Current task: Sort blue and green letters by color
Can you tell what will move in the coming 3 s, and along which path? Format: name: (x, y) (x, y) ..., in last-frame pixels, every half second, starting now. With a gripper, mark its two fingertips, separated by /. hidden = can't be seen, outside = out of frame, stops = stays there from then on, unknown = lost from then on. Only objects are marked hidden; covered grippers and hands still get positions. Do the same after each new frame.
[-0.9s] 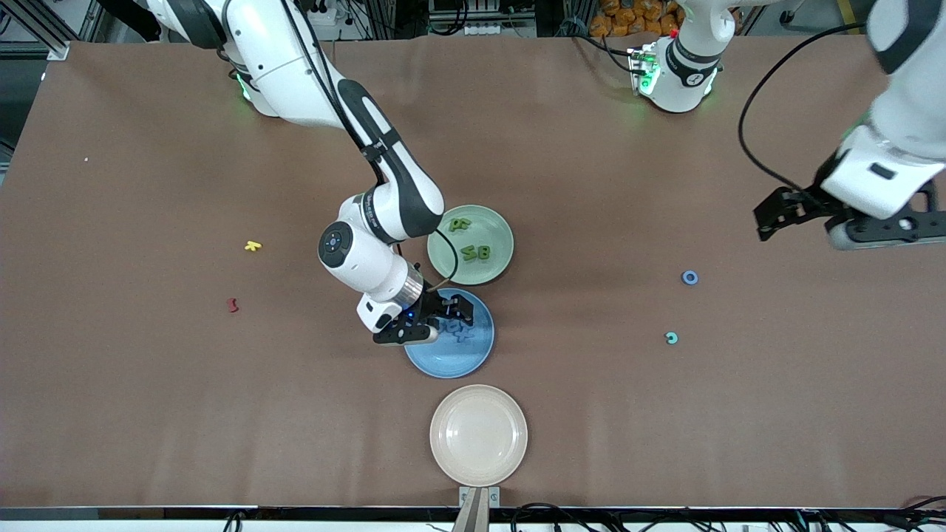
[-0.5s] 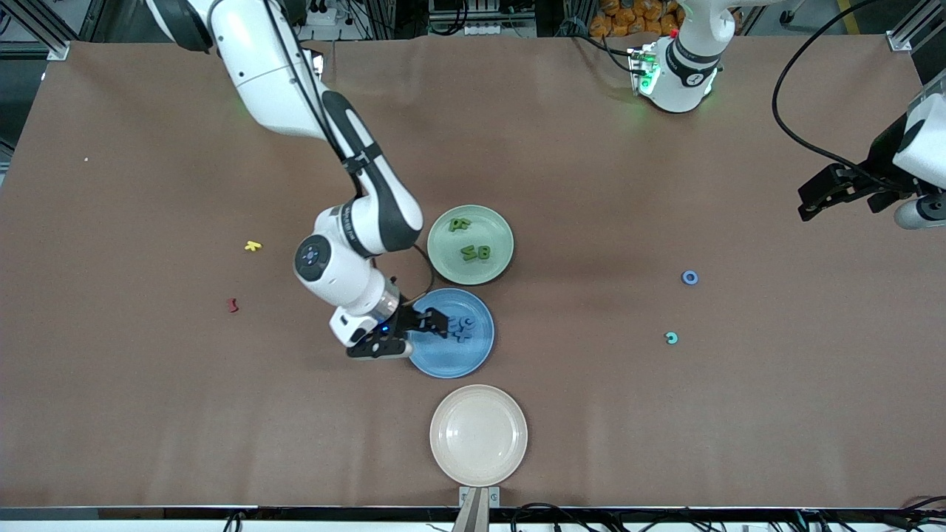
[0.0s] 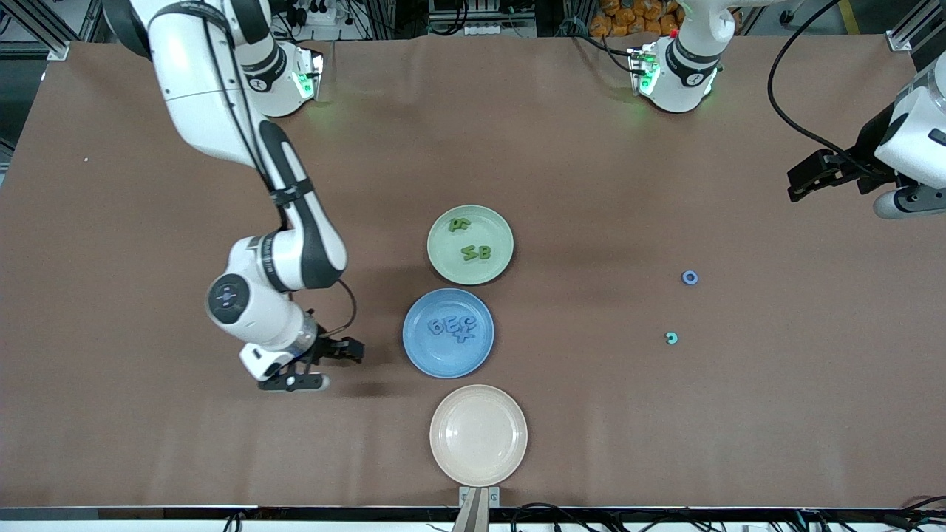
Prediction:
robot's left gripper: (793, 198)/(856, 190) (800, 194)/(863, 185) (799, 194)/(863, 185) (810, 196)/(876, 189) (810, 214)/(876, 207) (810, 218)/(876, 211) (816, 204)/(884, 199)
robot's right gripper: (320, 361)/(359, 359) (208, 356)/(250, 352) (126, 320)/(174, 317) (61, 259)/(116, 257) (38, 212)/(95, 213) stops

